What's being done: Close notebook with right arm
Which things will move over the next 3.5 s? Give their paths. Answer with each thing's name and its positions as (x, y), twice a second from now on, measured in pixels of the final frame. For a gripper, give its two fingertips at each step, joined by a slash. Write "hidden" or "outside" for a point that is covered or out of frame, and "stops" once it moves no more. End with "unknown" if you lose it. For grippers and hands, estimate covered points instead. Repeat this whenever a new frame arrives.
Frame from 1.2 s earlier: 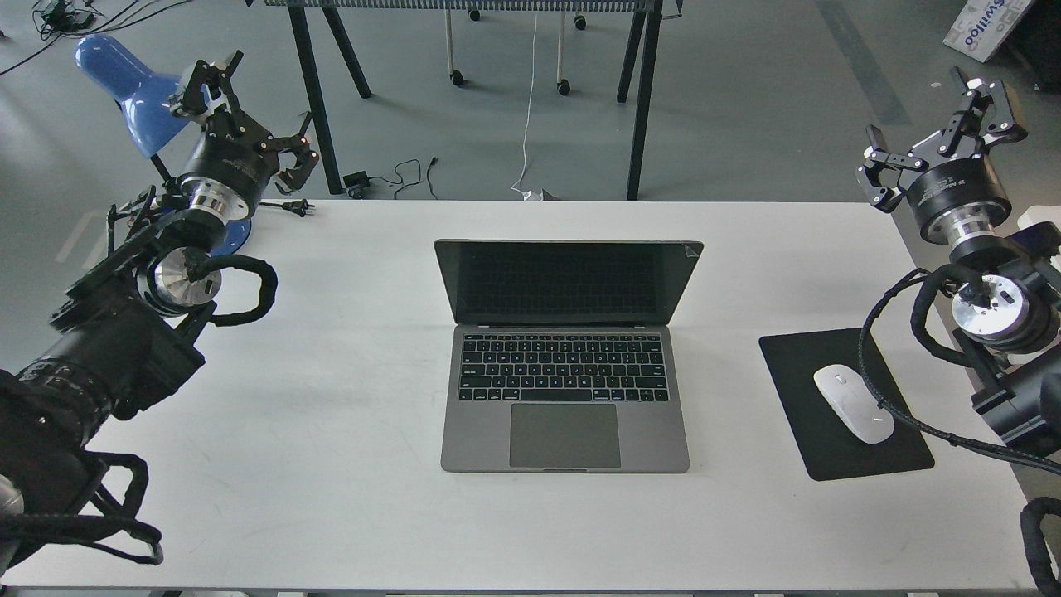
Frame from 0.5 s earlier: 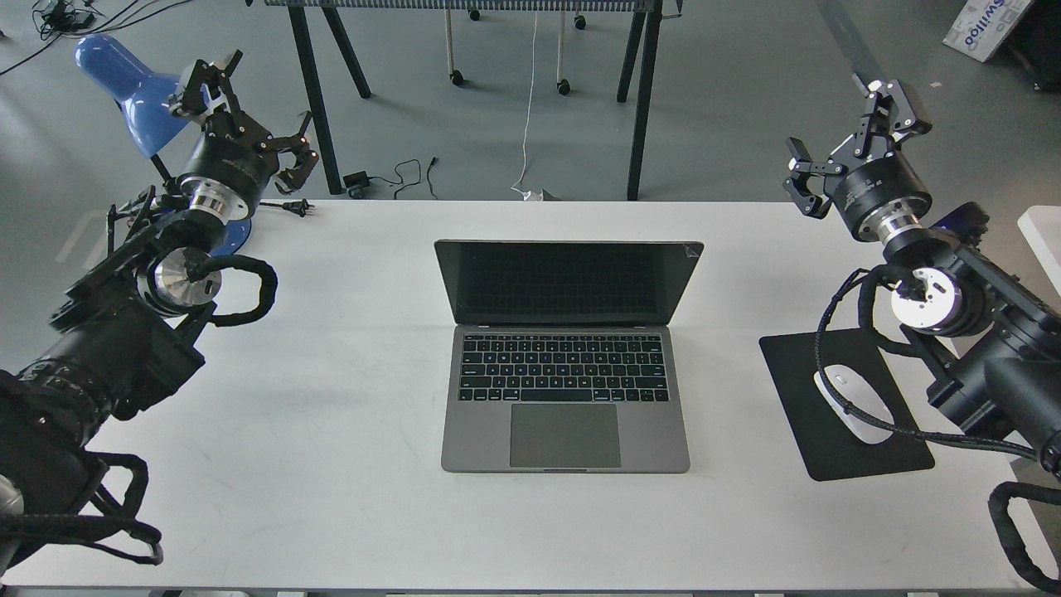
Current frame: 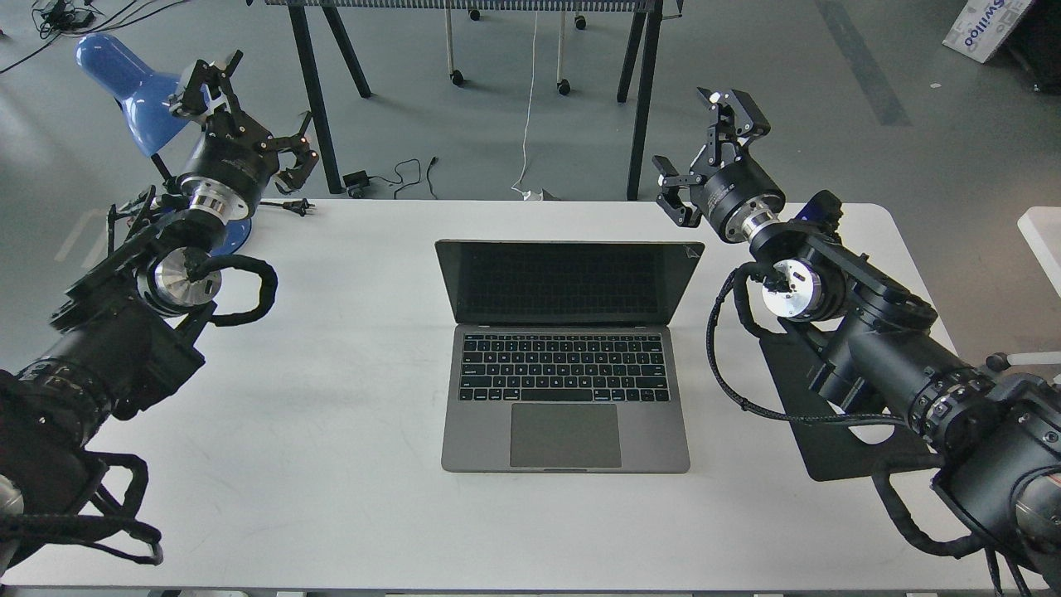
grey laptop: (567, 355) (566, 372) (565, 396) stops
robot's right gripper: (699, 92)/(659, 155) (634, 137)/(603, 202) (644, 198)/(619, 262) (629, 254)/(612, 317) (626, 303)/(618, 364) (628, 317)/(623, 376) (703, 171)/(670, 232) (863, 49)/(788, 105)

